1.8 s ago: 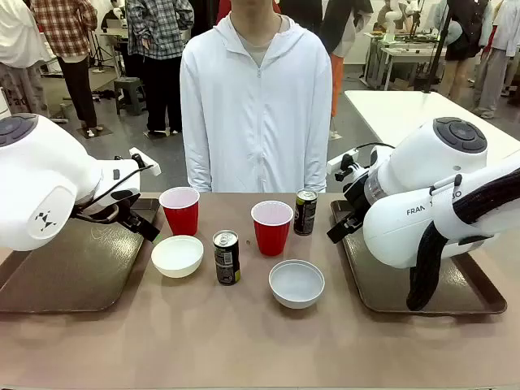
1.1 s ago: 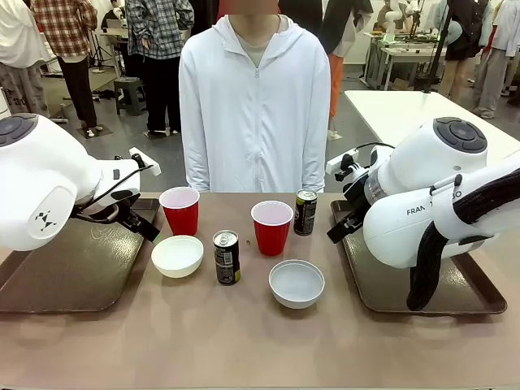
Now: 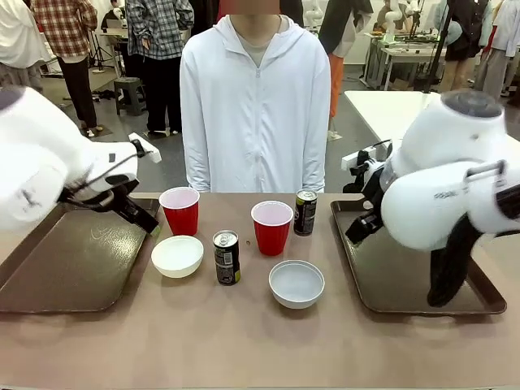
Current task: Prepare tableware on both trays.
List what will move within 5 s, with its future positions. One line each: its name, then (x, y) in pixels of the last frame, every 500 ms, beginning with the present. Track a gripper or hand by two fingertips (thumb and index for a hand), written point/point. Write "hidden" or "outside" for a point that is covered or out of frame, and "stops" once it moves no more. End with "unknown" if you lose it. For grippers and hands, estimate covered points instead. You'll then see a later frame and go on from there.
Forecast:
black Pepsi can: (305, 212) (305, 212) (305, 212) (305, 212) (305, 212) (305, 212) (305, 212) (305, 212) (305, 212) (305, 211) (279, 127)
hand on the right: outside outside outside outside outside outside outside (296, 155)/(295, 161) (295, 181)/(301, 188) (295, 206)/(306, 214) (270, 124)/(268, 133)
robot's left gripper: (155, 233)/(129, 215) (97, 256)/(73, 237) (110, 243)/(90, 239) (34, 190)/(31, 218) outside outside outside outside outside outside (72, 192)/(32, 201)
robot's right gripper: (383, 226)/(353, 243) (431, 246)/(394, 263) (423, 254)/(391, 260) (490, 257)/(479, 227) outside outside stops

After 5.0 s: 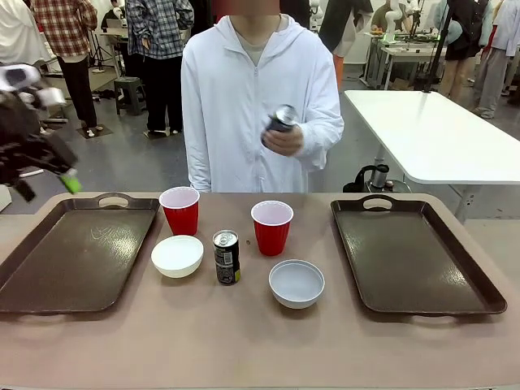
black Pepsi can: (279, 127) (251, 106) (340, 160) (409, 206) stops
white bowl: (177, 256) (177, 256) (177, 256) (177, 256) (177, 256) (177, 257) (176, 258) (168, 253) (149, 238) (102, 227) (88, 236)
hand on the left: outside outside outside outside outside outside outside outside outside (213, 193)/(207, 200) (204, 196)/(188, 207)
hand on the right: (270, 124)/(268, 133) (260, 102)/(236, 115) (337, 160)/(340, 163) (398, 210)/(422, 206) (388, 171)/(396, 173) outside outside outside outside outside outside
robot's left gripper: (72, 192)/(32, 201) (148, 220)/(107, 221) (172, 237)/(135, 239) (180, 256)/(149, 255) (166, 258)/(151, 257) (159, 261)/(156, 261) (159, 259)/(157, 259) (147, 253)/(145, 252) (127, 239)/(126, 238) (84, 230)/(82, 230) (37, 227)/(35, 227)

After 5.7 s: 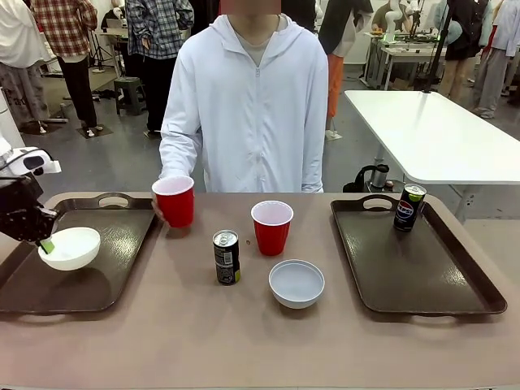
red plastic cup: (175, 201) (134, 207) (94, 213) stops
white bowl: (69, 249) (45, 267) (22, 286) (27, 281) (64, 258) (80, 267) (82, 272) stops
hand on the left: (192, 199)/(161, 216) (155, 206)/(124, 216) (119, 213)/(88, 216) (109, 177)/(104, 171) outside outside outside outside outside outside outside
hand on the right: outside outside outside outside outside outside outside outside outside (280, 190)/(283, 197) (288, 181)/(278, 195)
robot's left gripper: (49, 251)/(47, 251) (41, 264)/(40, 264) outside outside (43, 260)/(42, 260) (66, 270)/(57, 270) (69, 274)/(54, 274) (64, 269)/(30, 271) (37, 255)/outside (40, 259)/(1, 260) (25, 214)/outside

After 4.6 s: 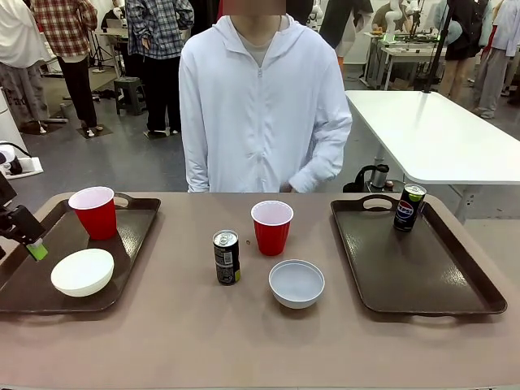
red plastic cup: (272, 227) (271, 227) (266, 227) (259, 202) (243, 113) (265, 119) (318, 183) (381, 231) stops
hand on the right: (280, 190)/(283, 197) (282, 188)/(277, 202) (257, 221)/(275, 236) (249, 197)/(266, 215) (250, 116)/(230, 136) (271, 120)/(259, 137) (308, 179)/(328, 189) (360, 232)/(393, 231) (356, 188)/(366, 188) outside outside
robot's left gripper: (40, 259)/(1, 260) (12, 201)/outside outside outside stops
robot's right gripper: outside outside (487, 245)/(460, 216) (423, 237)/(380, 226) (415, 212)/(369, 205) (407, 213)/(362, 208) (377, 243)/(335, 243) (439, 258)/(388, 263) (428, 258)/(380, 260) (414, 276)/(374, 274) (417, 270)/(376, 269)

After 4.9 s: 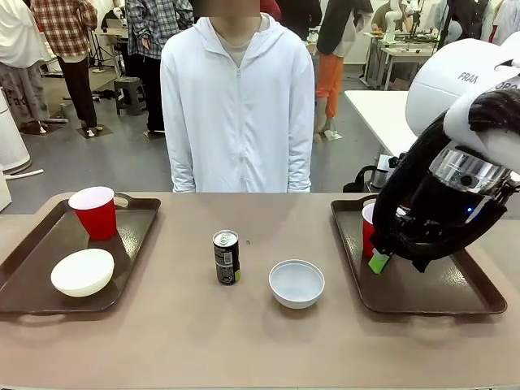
black Pepsi can: (227, 258) (227, 258) (227, 258) (227, 258) (227, 258) (227, 258) (227, 258) (227, 257) (227, 236) (226, 138) (190, 149)
light grey bowl: (297, 284) (297, 284) (297, 284) (297, 284) (297, 284) (297, 284) (297, 283) (344, 289) (387, 290) (417, 276) (413, 268)
hand on the left: outside outside outside outside (212, 193)/(206, 200) (209, 171)/(207, 183) (223, 216)/(199, 236) (231, 231)/(211, 250) (236, 225)/(222, 243) (232, 138)/(234, 152) (198, 149)/(191, 159)
robot's right gripper: (417, 270)/(376, 270) (416, 271)/(374, 271) (365, 245)/(319, 250) (340, 249)/(299, 254) (331, 258)/(294, 263) (327, 269)/(302, 275) (318, 274)/(312, 275) (338, 275)/(336, 276) (412, 284)/(410, 284) (446, 274)/(445, 274) (436, 265)/(434, 264)

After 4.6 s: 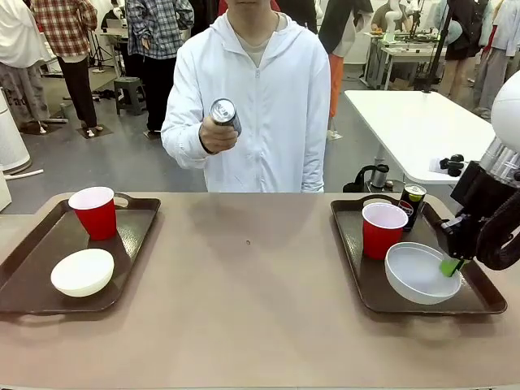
black Pepsi can: (226, 119) (181, 157) (136, 195) (134, 200) stops
light grey bowl: (422, 273) (410, 267) (398, 260) (395, 266) (393, 270) stops
hand on the left: (232, 120)/(236, 133) (190, 156)/(180, 165) (149, 191)/(123, 197) (138, 184)/(126, 190) (132, 180)/(128, 186) outside outside outside outside outside outside
robot's right gripper: (448, 274)/(446, 274) (431, 263)/(429, 263) (424, 265)/(422, 264) (421, 272)/(419, 272) (418, 276)/(416, 276) (438, 274)/(400, 266) (459, 271)/(425, 271) (493, 252)/(442, 254) (501, 251)/(448, 253) (499, 252)/(446, 254) (493, 251)/(445, 252)

